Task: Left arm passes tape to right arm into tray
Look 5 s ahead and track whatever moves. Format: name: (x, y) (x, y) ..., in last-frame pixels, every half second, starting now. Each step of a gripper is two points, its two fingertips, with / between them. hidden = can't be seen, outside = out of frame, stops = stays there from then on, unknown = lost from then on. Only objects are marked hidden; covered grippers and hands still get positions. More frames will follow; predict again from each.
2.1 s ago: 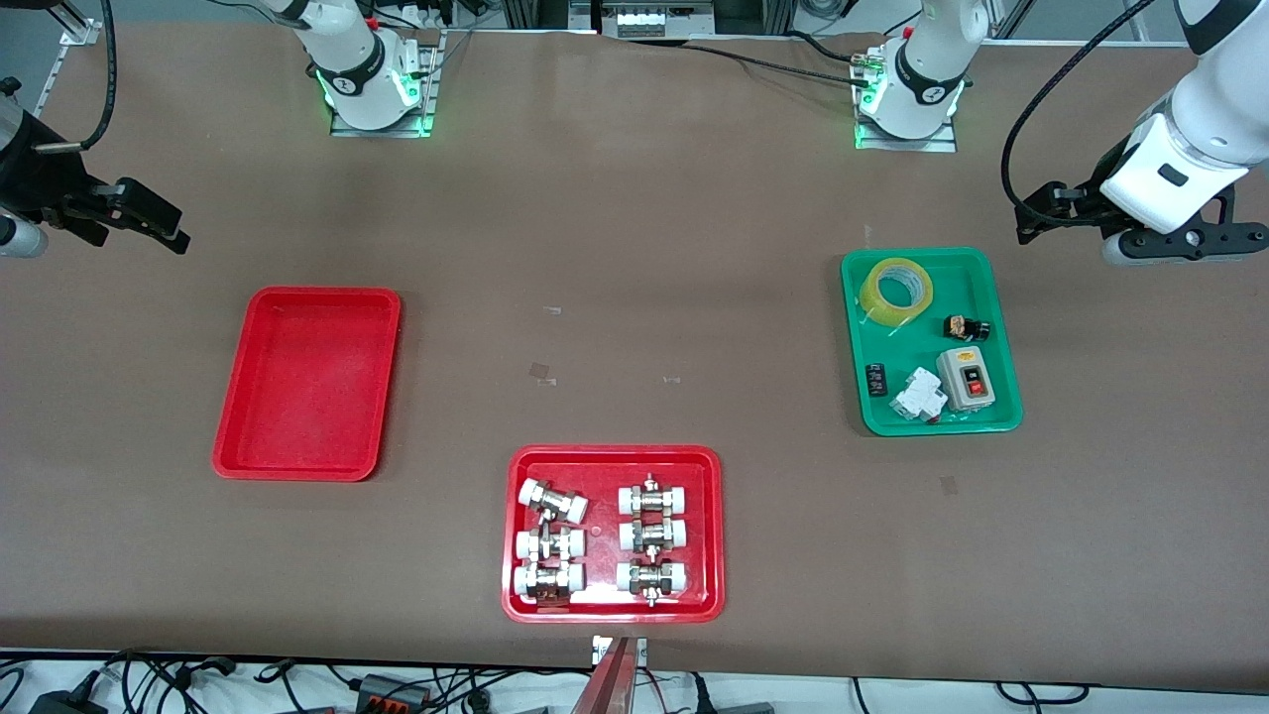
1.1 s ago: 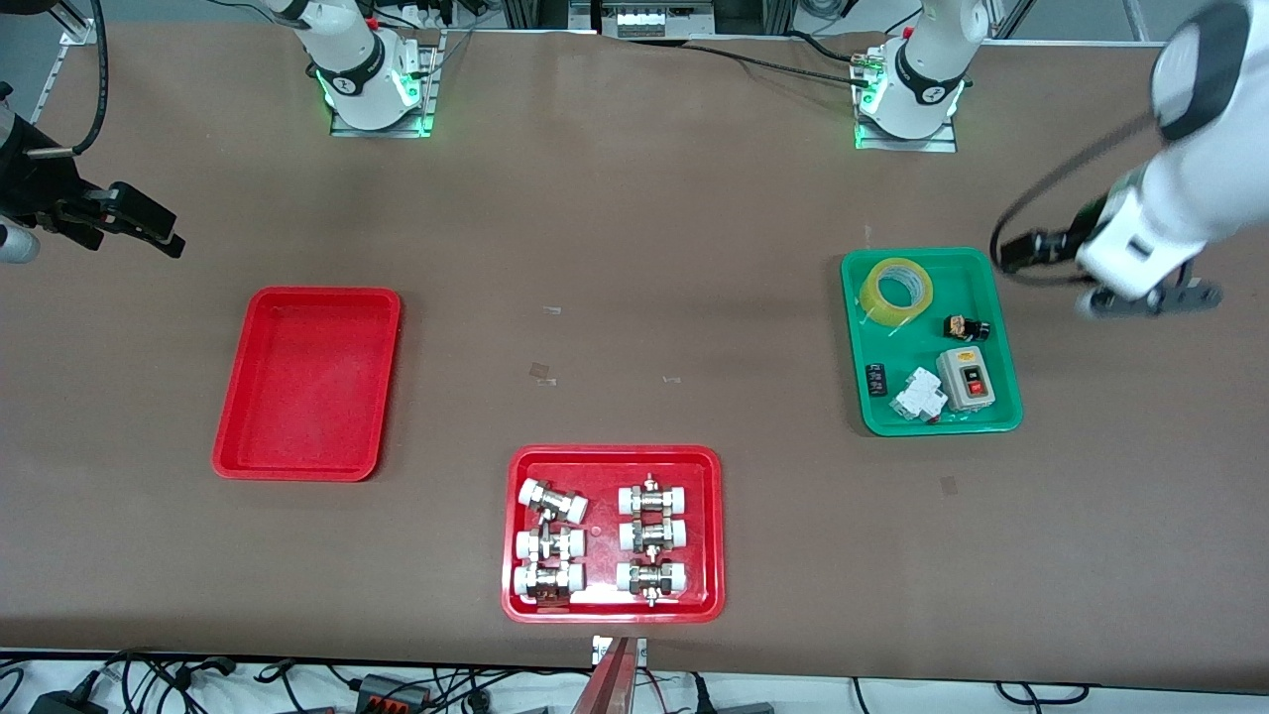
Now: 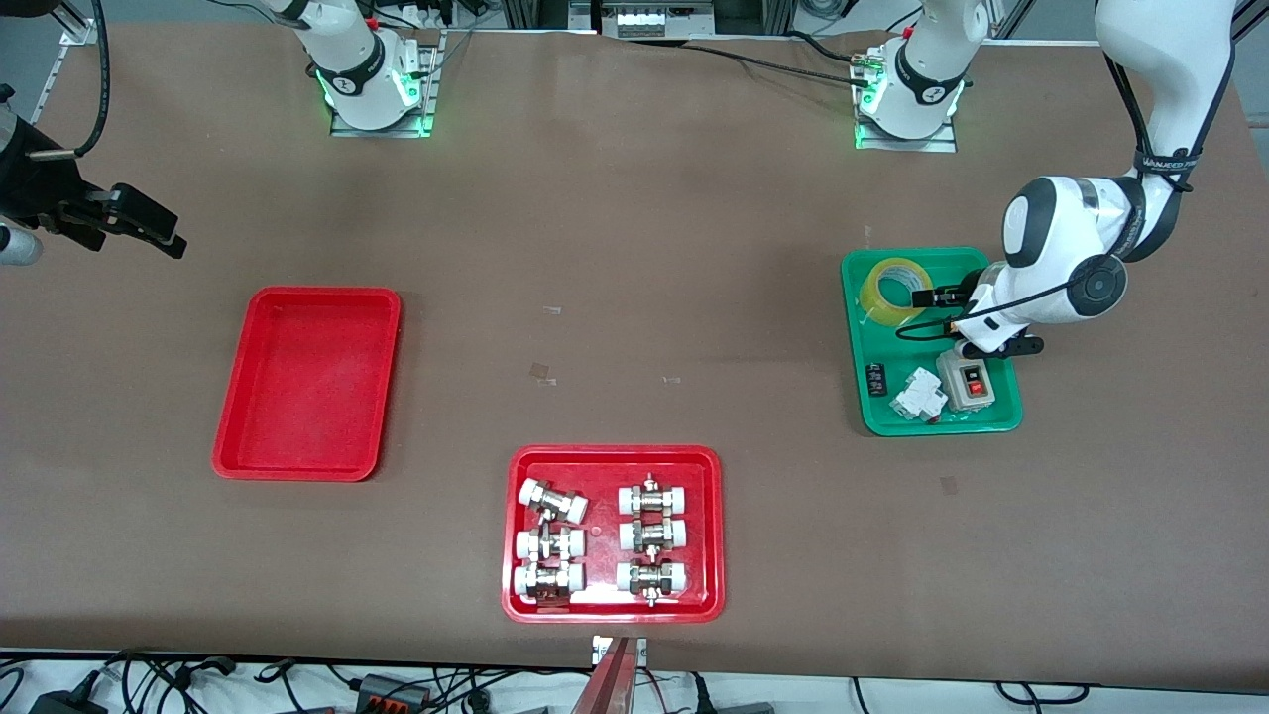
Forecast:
yellow tape roll: (894, 292) (894, 292) (898, 293) (898, 297) (939, 286) (935, 281) (808, 305) (657, 329) (582, 341) (546, 367) (535, 370)
robot's left gripper: (916, 299)/(965, 295) (913, 295)/(958, 291) (917, 293)/(944, 290) (921, 292)/(932, 292) (980, 274)/(993, 273) (978, 277)/(992, 279) (846, 296)/(859, 295) (662, 306)/(670, 297) (581, 308)/(584, 294) (543, 340)/(541, 325) (534, 341)/(536, 327)
robot's right gripper: (104, 244)/(178, 251) (104, 244)/(178, 251) (104, 244)/(179, 251) (104, 244)/(179, 251) (104, 244)/(179, 252) (108, 247)/(182, 254) (118, 254)/(190, 262) (157, 262)/(224, 265) (273, 276)/(313, 266) (384, 334)/(407, 323) (457, 385)/(486, 377)

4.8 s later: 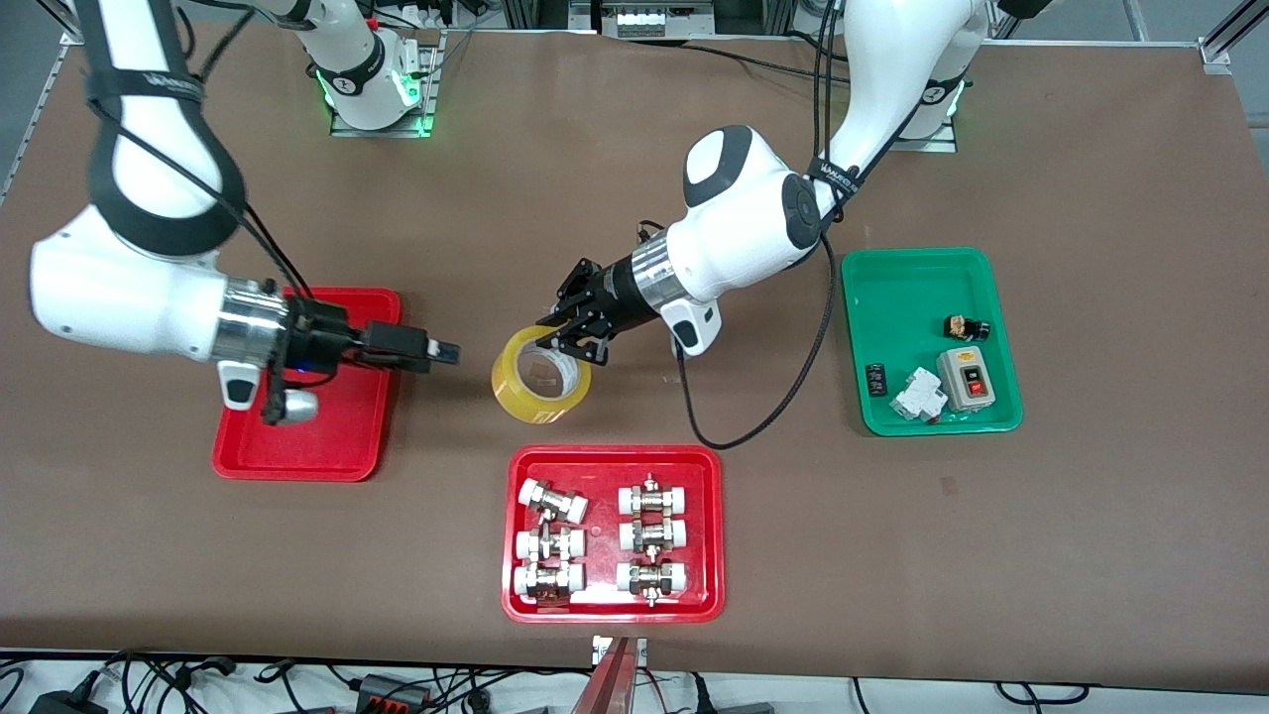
yellow tape roll: (541, 375) (528, 365) (522, 359) (521, 359) (521, 361) (518, 367) (426, 367) (334, 363) (331, 366) stops
robot's left gripper: (539, 344)/(538, 329) (529, 335)/(533, 322) (525, 330)/(529, 318) (526, 331)/(530, 319) (527, 333)/(530, 321) (541, 363)/(552, 334) (693, 375)/(721, 319) (886, 323)/(933, 276) (1005, 282)/(1083, 267) (976, 250)/(1053, 239) (986, 250)/(1066, 240)
robot's right gripper: (428, 364)/(455, 355) (489, 392)/(522, 384) (488, 396)/(521, 385) (496, 401)/(527, 385) (505, 400)/(526, 388) (500, 404)/(520, 392) (413, 402)/(429, 391) (319, 391)/(328, 378) (318, 387)/(327, 373) (280, 416)/(308, 382) (188, 385)/(246, 355)

